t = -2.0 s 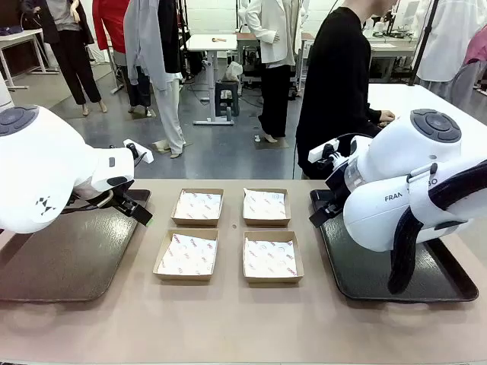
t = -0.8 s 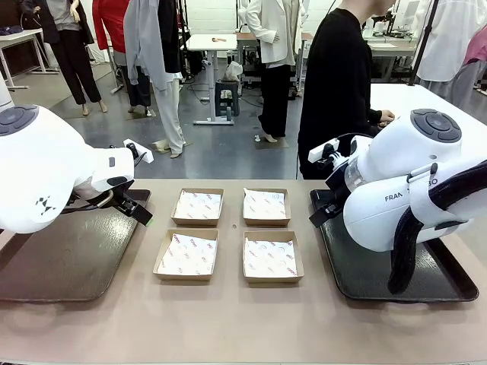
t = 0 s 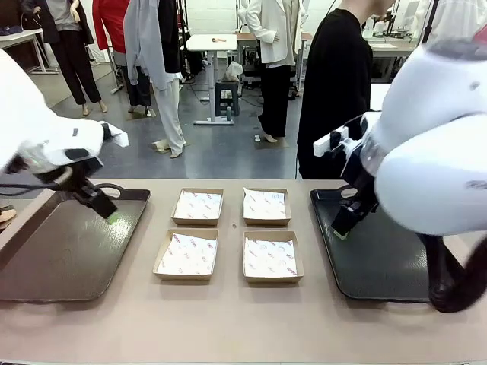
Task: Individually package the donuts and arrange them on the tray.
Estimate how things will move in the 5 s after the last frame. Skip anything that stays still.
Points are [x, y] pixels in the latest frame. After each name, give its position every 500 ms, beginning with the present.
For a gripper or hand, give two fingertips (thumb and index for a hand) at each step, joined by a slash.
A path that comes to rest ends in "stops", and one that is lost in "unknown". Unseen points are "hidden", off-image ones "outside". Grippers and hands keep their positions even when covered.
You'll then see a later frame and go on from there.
small black serving tray: hidden hidden hidden [408, 128] [404, 127] [392, 128] [368, 128] [315, 132] [266, 137] [244, 143] [233, 148]
chocolate glazed donut: hidden hidden hidden [384, 120] [381, 119] [374, 118] [359, 117] [322, 122] [281, 128] [263, 133] [255, 136]
yellow glazed donut: hidden hidden hidden [394, 129] [389, 128] [373, 126] [343, 121] [295, 121] [252, 124] [232, 129] [221, 132]
red glazed donut: hidden hidden hidden [411, 119] [410, 119] [404, 120] [384, 123] [332, 132] [281, 139] [259, 146] [250, 150]
purple donut with white sprinkles: hidden hidden hidden [423, 129] [419, 128] [404, 128] [367, 128] [303, 130] [249, 135] [224, 141] [212, 146]
hand on the left: outside outside outside [431, 138]/[428, 144] [425, 137]/[420, 144] [397, 136]/[392, 142] [346, 130]/[340, 136] [277, 126]/[271, 131] [224, 128]/[219, 132] [200, 134]/[195, 137] [187, 138]/[181, 141]
hand on the right: outside [391, 119]/[394, 116] [391, 119]/[394, 116] [385, 115]/[389, 114] [383, 112]/[387, 112] [386, 112]/[390, 112] [383, 116]/[390, 116] [351, 129]/[358, 131] [310, 138]/[317, 142] [292, 143]/[300, 147] [287, 146]/[296, 151]
robot's left gripper: [117, 221]/[92, 201] [80, 220]/[55, 199] [88, 222]/[64, 203] [85, 194]/[75, 205] [68, 187]/[62, 214] [28, 189]/[25, 222] outside/[2, 232] outside stops
robot's right gripper: [367, 208]/[340, 232] [405, 211]/[373, 236] [396, 214]/[365, 238] [398, 200]/[381, 188] [432, 230]/[426, 201] [473, 262]/[475, 233] outside outside stops

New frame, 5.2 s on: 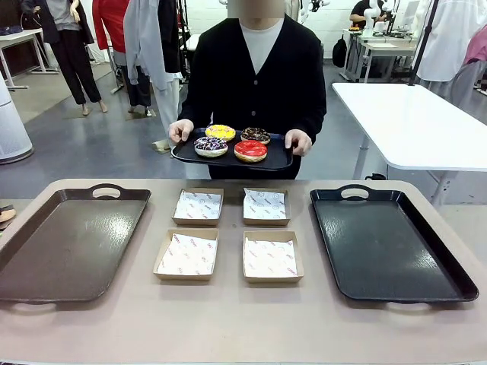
small black serving tray: [232, 149] [229, 152] [225, 155] [225, 156] [231, 151] [236, 147] [239, 145] stops
chocolate glazed donut: [255, 137] [250, 139] [245, 142] [244, 141] [248, 138] [253, 134] [256, 132] stops
yellow glazed donut: [220, 133] [214, 136] [209, 140] [208, 140] [213, 136] [218, 132] [221, 130] stops
red glazed donut: [250, 151] [247, 154] [244, 157] [245, 157] [249, 153] [254, 149] [257, 146] stops
purple donut with white sprinkles: [211, 147] [207, 151] [203, 154] [203, 155] [209, 151] [215, 146] [218, 144] stops
hand on the left: [184, 139]/[178, 141] [178, 143]/[172, 147] [172, 147]/[167, 152] [171, 148]/[166, 153] [178, 144]/[172, 149] [184, 141]/[179, 145] [188, 139]/[182, 144] stops
hand on the right: [288, 147]/[297, 152] [284, 150]/[293, 154] [280, 153]/[289, 156] [280, 153]/[288, 156] [285, 149]/[292, 152] [289, 145]/[295, 148] [292, 143]/[297, 146] stops
robot's right gripper: outside outside outside outside outside outside outside outside [427, 186]/[421, 154] [360, 165]/[339, 145] [322, 186]/[295, 174]

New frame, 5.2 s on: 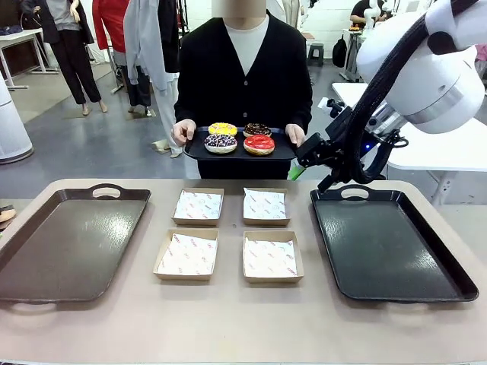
robot's right gripper: [319, 190]/[292, 177] [319, 189]/[291, 176] [319, 189]/[292, 177] [305, 179]/[272, 173] [300, 175]/[268, 171] [302, 178]/[271, 174] [302, 179]/[270, 176] [305, 184]/[274, 182] [308, 201]/[278, 198] [303, 204]/[274, 201] [290, 206]/[282, 206]

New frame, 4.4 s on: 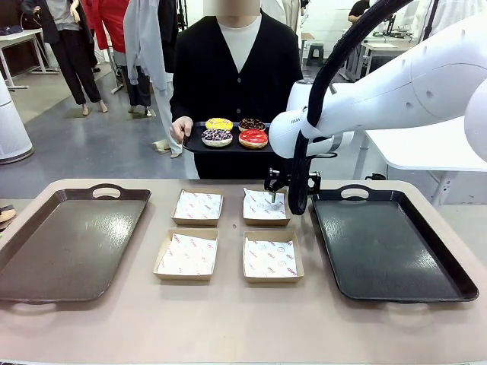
chocolate glazed donut: [252, 126] [253, 126] [254, 127] [255, 127] [255, 127] [255, 124] [256, 124] [255, 118] [254, 112] [252, 130] [264, 159]
paper-lined cardboard box: [266, 207] [266, 207] [266, 207] [267, 208] [266, 205] [272, 183] [272, 170] stops
hand on the left: [187, 135]/[182, 140] [188, 136]/[183, 141] [189, 137]/[183, 141] [190, 137]/[184, 141] [191, 137]/[185, 141] [189, 135]/[184, 138] [208, 100]/[202, 106] [227, 105]/[231, 104] [245, 111]/[260, 103] [248, 133]/[269, 126] [258, 158]/[278, 160]
robot's right gripper: [304, 204]/[274, 201] [290, 207]/[282, 206] [286, 206]/[285, 206] [286, 206]/[285, 206] [289, 202]/[289, 202] [295, 179]/[295, 179] [296, 165]/[295, 165] stops

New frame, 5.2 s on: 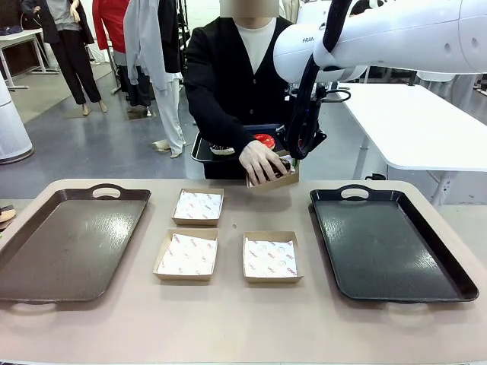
small black serving tray: [245, 143] [244, 144] [238, 143] [230, 143] [230, 143] [238, 141] [244, 139] [245, 138] [246, 136] stops
chocolate glazed donut: [272, 169] [270, 170] [270, 170] [279, 169] [314, 172] [349, 186] [354, 197] [353, 199] stops
yellow glazed donut: [227, 130] [228, 132] [220, 131] [211, 132] [210, 133] [218, 130] [224, 128] [225, 126] [226, 124] stops
red glazed donut: [261, 143] [259, 144] [254, 142] [246, 143] [247, 143] [255, 141] [260, 139] [261, 138] [262, 136] stops
purple donut with white sprinkles: [224, 145] [224, 146] [217, 143] [209, 144] [209, 144] [217, 142] [223, 140] [224, 138] [225, 136] stops
paper-lined cardboard box: [272, 171] [272, 171] [272, 171] [282, 170] [318, 172] [355, 185] [359, 196] [358, 198] stops
hand on the left: [266, 167]/[286, 172] [213, 126]/[217, 120] [182, 138]/[177, 146] [179, 140]/[174, 145] [179, 140]/[173, 145] [187, 138]/[182, 142] [193, 136]/[188, 140] [194, 134]/[189, 138] [195, 131]/[190, 136] stops
hand on the right: outside outside outside [279, 138]/[285, 142] [280, 140]/[286, 144] [288, 137]/[293, 142] [293, 136]/[299, 141] [294, 134]/[299, 139] [294, 133]/[300, 138] stops
robot's left gripper: outside outside outside outside/[1, 237] [60, 168]/[43, 196] [116, 166]/[86, 183] [154, 184]/[122, 188] [168, 206]/[136, 203] [181, 199]/[149, 196] stops
robot's right gripper: [295, 165]/[295, 165] [295, 165]/[295, 165] [295, 165]/[295, 165] [297, 164]/[297, 164] [346, 160]/[346, 160] [378, 180]/[378, 180] [379, 194]/[379, 194] stops

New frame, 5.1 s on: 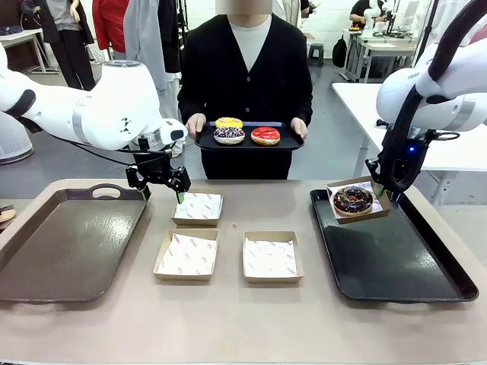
chocolate glazed donut: [353, 201] [351, 208] [348, 213] [346, 211] [342, 208] [339, 206] [338, 205] [338, 204] [337, 207] stops
paper-lined cardboard box: [358, 200] [355, 206] [353, 211] [350, 210] [347, 207] [344, 205] [342, 205] [342, 204] [342, 206] stops
robot's left gripper: [180, 201]/[149, 198] [187, 197]/[157, 194] [193, 201]/[164, 197] [189, 201]/[159, 198] [187, 202]/[158, 199] [186, 202]/[157, 199] [185, 203]/[156, 200] [185, 205]/[156, 204] [181, 207]/[162, 206] [178, 207]/[167, 207] [174, 207]/[172, 206]
robot's right gripper: [379, 194]/[379, 194] [377, 200]/[376, 200] [374, 206]/[373, 206] [373, 203]/[372, 203] [369, 200]/[369, 200] [364, 199]/[364, 199] [363, 199]/[362, 199] [363, 198]/[362, 198] [365, 199]/[359, 199] [375, 199]/[349, 196] [377, 198]/[348, 195]

